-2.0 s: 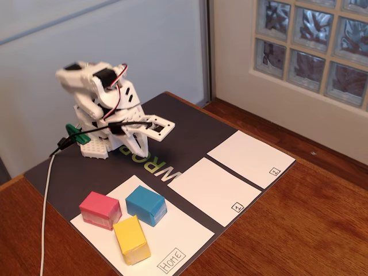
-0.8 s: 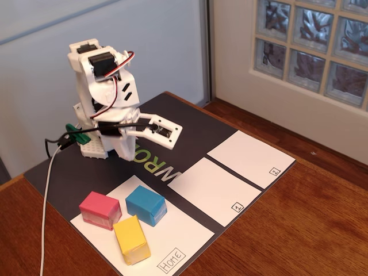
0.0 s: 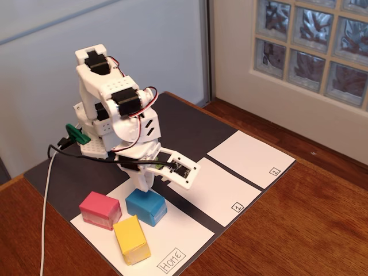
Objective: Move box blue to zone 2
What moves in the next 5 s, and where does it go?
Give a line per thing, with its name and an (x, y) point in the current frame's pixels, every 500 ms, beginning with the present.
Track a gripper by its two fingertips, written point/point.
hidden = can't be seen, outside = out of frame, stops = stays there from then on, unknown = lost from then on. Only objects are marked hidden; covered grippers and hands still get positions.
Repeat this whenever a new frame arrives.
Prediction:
blue box: (146, 205) (146, 205) (145, 207) (145, 209) (144, 211) (144, 211) (143, 211) (149, 208) (157, 174) (181, 155) (215, 144)
gripper: (153, 189)/(151, 191) (156, 184)/(141, 206) (154, 194)/(137, 215) (157, 202)/(140, 224) (154, 189)/(134, 211) (149, 196)/(126, 215) (159, 206)/(137, 226) (160, 206)/(150, 217) (163, 178)/(154, 188) (194, 138)/(189, 148) (224, 126)/(223, 135)

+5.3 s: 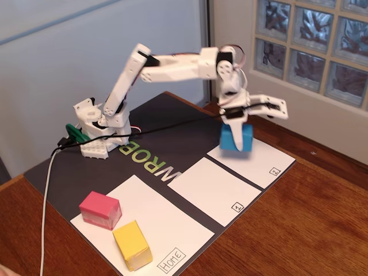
blue box: (236, 138) (251, 151) stops
gripper: (244, 134)/(243, 144) (258, 149)/(258, 159) (259, 140)/(260, 163) (256, 119)/(256, 132) (213, 116)/(212, 116) (155, 131)/(155, 131) (139, 159)/(139, 159) (139, 164)/(139, 164) (141, 164)/(140, 164) stops

